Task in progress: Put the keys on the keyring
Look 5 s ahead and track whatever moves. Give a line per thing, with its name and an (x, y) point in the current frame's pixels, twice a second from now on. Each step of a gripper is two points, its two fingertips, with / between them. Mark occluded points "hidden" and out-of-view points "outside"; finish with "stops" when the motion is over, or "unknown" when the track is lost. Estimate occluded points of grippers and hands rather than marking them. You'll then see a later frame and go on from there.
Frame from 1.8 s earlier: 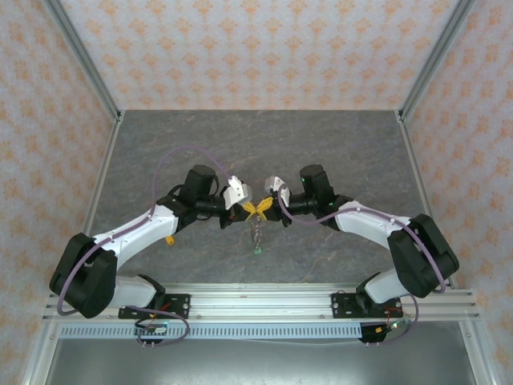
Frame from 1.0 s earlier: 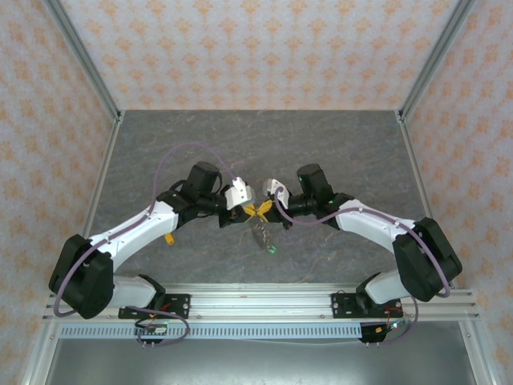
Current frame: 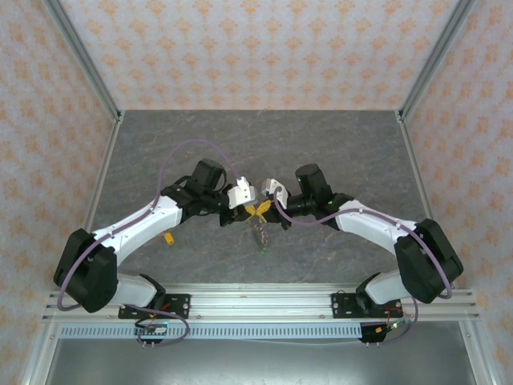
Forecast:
large flat metal keyring with tagged keys: (259, 229) (260, 229) (259, 229) (259, 229) (260, 228) (261, 227) (261, 228) (261, 228) (261, 227) (262, 234) (263, 240)
robot's left gripper: (254, 211)/(255, 213) (254, 213)/(254, 213) (255, 213)/(255, 213) (256, 212)/(256, 212) (254, 210)/(254, 213) (255, 212)/(255, 214) (255, 213)/(255, 213) (256, 213)/(256, 213) (254, 211)/(254, 211) (272, 221)/(272, 221) (281, 230)/(281, 236)
robot's right gripper: (257, 213)/(257, 213) (258, 213)/(258, 213) (258, 213)/(259, 210) (259, 212)/(259, 211) (259, 212)/(259, 212) (258, 213)/(258, 213) (261, 213)/(261, 211) (261, 211)/(261, 211) (266, 207)/(268, 201) (294, 187)/(299, 186) (310, 200)/(317, 201)

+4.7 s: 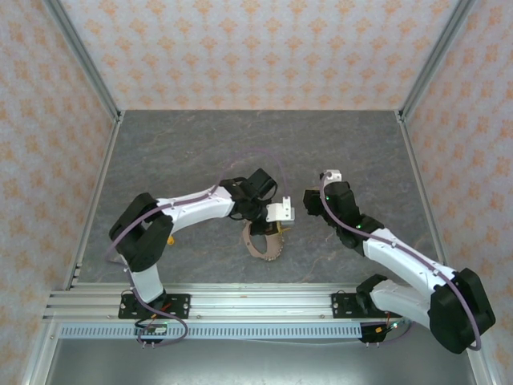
robot's left gripper: (278, 230)/(278, 230) (278, 227)/(279, 235) (239, 185)/(262, 201) (212, 207)/(239, 202) (224, 232)/(244, 222) (233, 239)/(250, 229) (235, 239)/(246, 232) (243, 237)/(254, 229) (240, 239)/(252, 230) (243, 239)/(252, 232) (245, 237)/(253, 231)
robot's right gripper: (308, 191)/(313, 191) (305, 207)/(314, 208) (295, 213)/(304, 213) (291, 212)/(299, 214) (279, 218)/(286, 219) (272, 221)/(280, 221) (277, 231)/(285, 230) stops

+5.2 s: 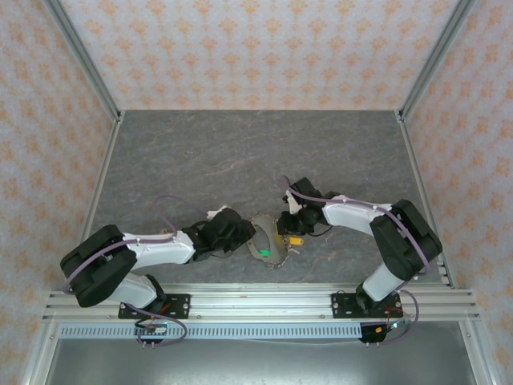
large flat metal keyring with tagged keys: (267, 240) (268, 238) (268, 236) (268, 235) (267, 221) (265, 203) (262, 188) (257, 181) (254, 181) (251, 180) (250, 180)
robot's left gripper: (246, 236)/(253, 230) (247, 232)/(253, 227) (250, 227)/(255, 222) (256, 226)/(259, 225) (253, 213)/(253, 213) (249, 177)/(249, 177) (260, 172)/(260, 172) (255, 164)/(255, 164) stops
robot's right gripper: (279, 232)/(284, 232) (279, 231)/(284, 231) (278, 231)/(282, 231) (278, 231)/(282, 231) (287, 213)/(294, 213) (295, 209)/(300, 204) (282, 217)/(285, 211) (272, 226)/(274, 219) (251, 223)/(253, 216) (248, 211)/(251, 206) (247, 211)/(249, 206)

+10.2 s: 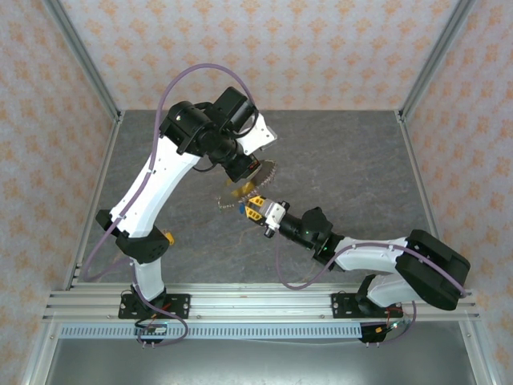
large flat metal keyring with tagged keys: (247, 184) (246, 183) (245, 182) (245, 182) (245, 182) (242, 182) (240, 189) (250, 203) (256, 207) stops
robot's left gripper: (251, 169)/(251, 169) (250, 168)/(250, 168) (250, 168)/(250, 168) (250, 168)/(250, 168) (250, 168)/(250, 168) (245, 166)/(245, 166) (234, 171)/(236, 171) (239, 196)/(244, 196) (237, 208)/(238, 208) (239, 214)/(239, 214) (237, 209)/(244, 207)
robot's right gripper: (247, 206)/(250, 200) (243, 204)/(246, 199) (243, 202)/(246, 197) (242, 201)/(244, 197) (241, 198)/(242, 196) (245, 199)/(245, 199) (253, 206)/(253, 206) (257, 221)/(257, 221) (262, 224)/(262, 224) (265, 222)/(265, 222) (266, 216)/(266, 216)

